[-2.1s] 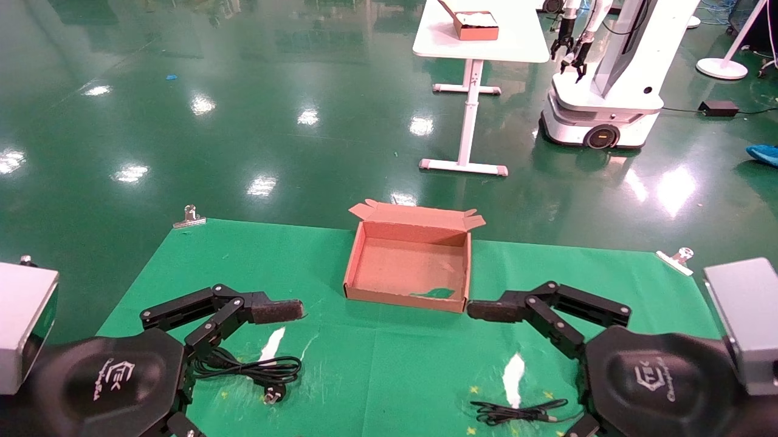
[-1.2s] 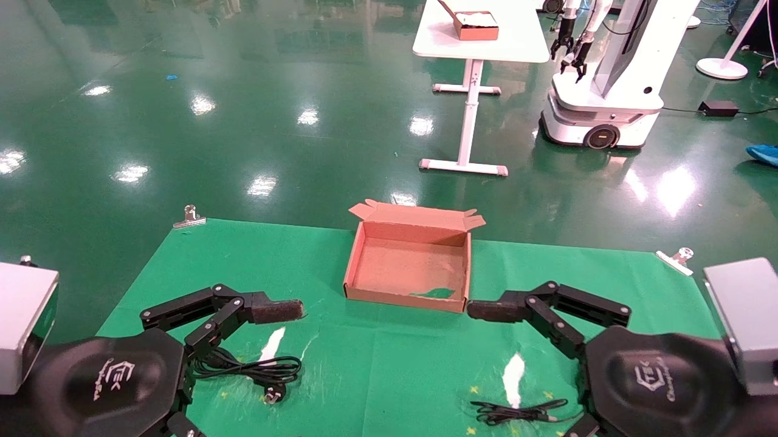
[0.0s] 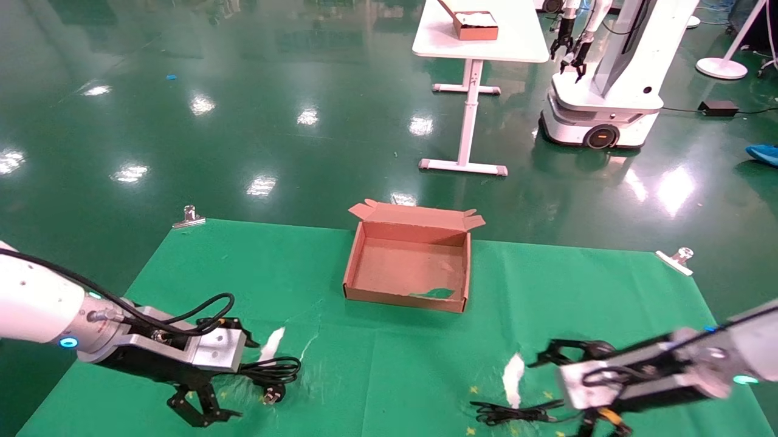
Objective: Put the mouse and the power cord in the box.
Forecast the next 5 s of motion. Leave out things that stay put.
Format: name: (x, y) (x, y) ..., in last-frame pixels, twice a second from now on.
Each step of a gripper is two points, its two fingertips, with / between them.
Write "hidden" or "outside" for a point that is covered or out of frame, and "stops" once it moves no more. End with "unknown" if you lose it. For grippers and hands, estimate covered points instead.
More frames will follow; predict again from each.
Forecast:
black coiled power cord: (248, 371) (248, 371) (248, 371) (248, 371) (248, 371) (253, 359) (258, 333) (282, 164) (293, 90) (289, 157) (350, 211)
black wired mouse: (593, 367) (593, 367) (593, 367) (593, 367) (593, 367) (592, 366) (588, 364) (504, 257) (432, 252) (415, 269) (428, 272)
robot's left gripper: (241, 402)/(257, 350) (231, 388)/(244, 341) (230, 391)/(242, 344) (232, 388)/(242, 345) (237, 381)/(243, 354) (240, 373)/(243, 363) (248, 330)/(248, 324) (278, 177)/(274, 172) (295, 97)/(290, 93) (297, 167)/(293, 162) (350, 214)/(348, 208)
robot's right gripper: (547, 422)/(531, 366) (537, 422)/(520, 370) (538, 426)/(522, 374) (536, 423)/(521, 378) (529, 413)/(521, 388) (524, 404)/(522, 396) (540, 348)/(540, 344) (518, 206)/(518, 202) (429, 203)/(430, 200) (415, 235)/(417, 231) (473, 162)/(480, 150)

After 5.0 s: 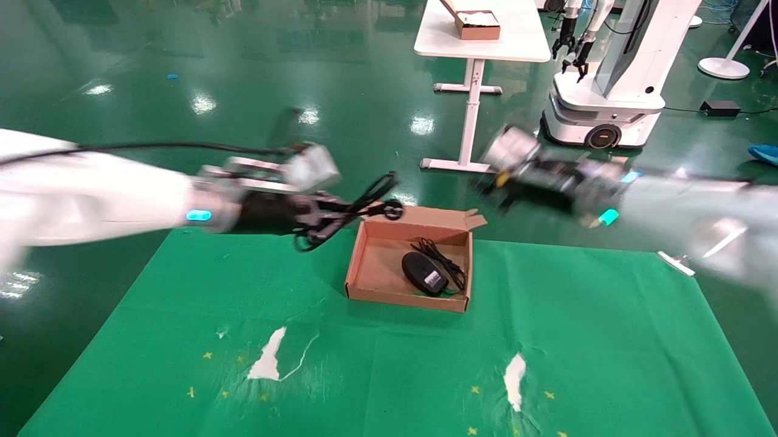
black coiled power cord: (350, 211) (425, 262) (436, 248) (431, 256) (423, 269) (415, 283) stops
robot's left gripper: (350, 214)/(348, 208) (409, 263)/(408, 257) (417, 249)/(417, 243) (422, 233)/(420, 227) (423, 274)/(418, 258) (420, 309)/(404, 276) (390, 334)/(370, 280) (325, 394)/(315, 305) outside/(288, 330) outside/(290, 327) (292, 435)/(291, 326)
robot's right gripper: (473, 162)/(480, 150) (553, 99)/(574, 57) (609, 130)/(638, 63) (645, 121)/(681, 49) (615, 140)/(648, 69) (561, 197)/(587, 129) (519, 265)/(538, 193) (486, 356)/(498, 268) (473, 429)/(478, 321) (474, 422)/(480, 316) (475, 418)/(481, 313)

